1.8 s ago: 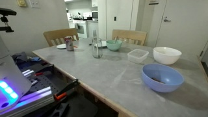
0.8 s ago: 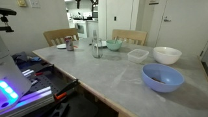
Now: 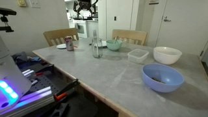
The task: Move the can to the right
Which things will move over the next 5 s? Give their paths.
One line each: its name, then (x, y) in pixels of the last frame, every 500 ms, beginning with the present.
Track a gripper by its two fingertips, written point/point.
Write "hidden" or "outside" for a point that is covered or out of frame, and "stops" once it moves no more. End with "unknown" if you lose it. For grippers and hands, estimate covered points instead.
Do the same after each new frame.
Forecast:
gripper: (91, 20)/(79, 19) (91, 20)/(79, 19) (81, 24)/(69, 23) (77, 29)/(66, 29) (73, 34)/(63, 34) (73, 37)/(63, 36) (74, 37)/(65, 37) (74, 38)/(64, 37) (74, 38)/(64, 37) (74, 39)/(64, 38) (73, 38)/(66, 38)

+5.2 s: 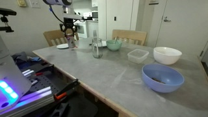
pink soda can: (71, 41) (80, 31) (89, 21) (98, 16) (103, 19) (105, 21) (117, 28) (128, 37) (141, 44) (146, 49) (150, 52)
gripper: (73, 37)/(66, 37) (77, 26)/(70, 26) (88, 13)/(79, 13) (103, 8)/(92, 8) (107, 11)/(96, 11) (109, 13)/(97, 13) (125, 17)/(112, 17) (134, 32)/(123, 29) (148, 39)/(136, 36) (157, 44)/(146, 41) (157, 49)/(149, 43)

